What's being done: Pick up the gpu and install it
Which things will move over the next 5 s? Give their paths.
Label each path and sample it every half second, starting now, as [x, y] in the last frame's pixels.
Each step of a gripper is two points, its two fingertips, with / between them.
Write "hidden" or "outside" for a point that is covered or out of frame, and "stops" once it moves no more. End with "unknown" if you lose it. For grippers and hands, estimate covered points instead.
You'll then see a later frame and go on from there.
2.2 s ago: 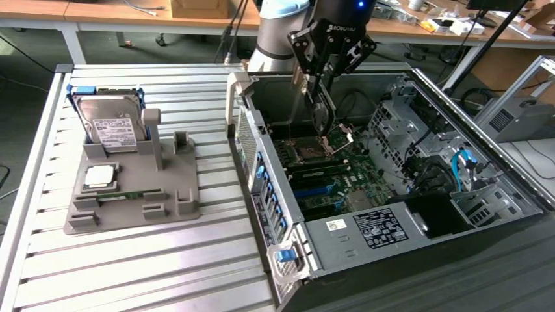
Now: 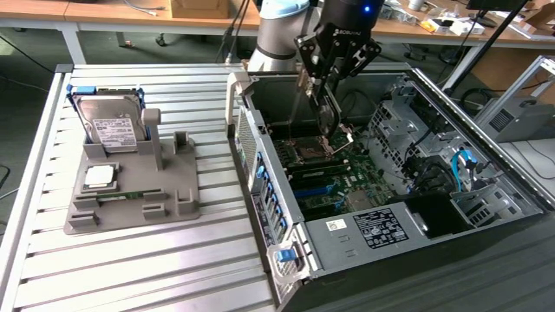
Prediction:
graphics card: [321, 103] [324, 105] [327, 106] [329, 107] [331, 108] [332, 109] [333, 110] [334, 111] stops
gripper: [328, 95]/[319, 95] [330, 96]/[321, 97] [333, 98]/[324, 99] [335, 99]/[326, 100] [337, 101]/[328, 101] [338, 102]/[329, 102] [339, 102]/[330, 103] [341, 103]/[332, 104] stops

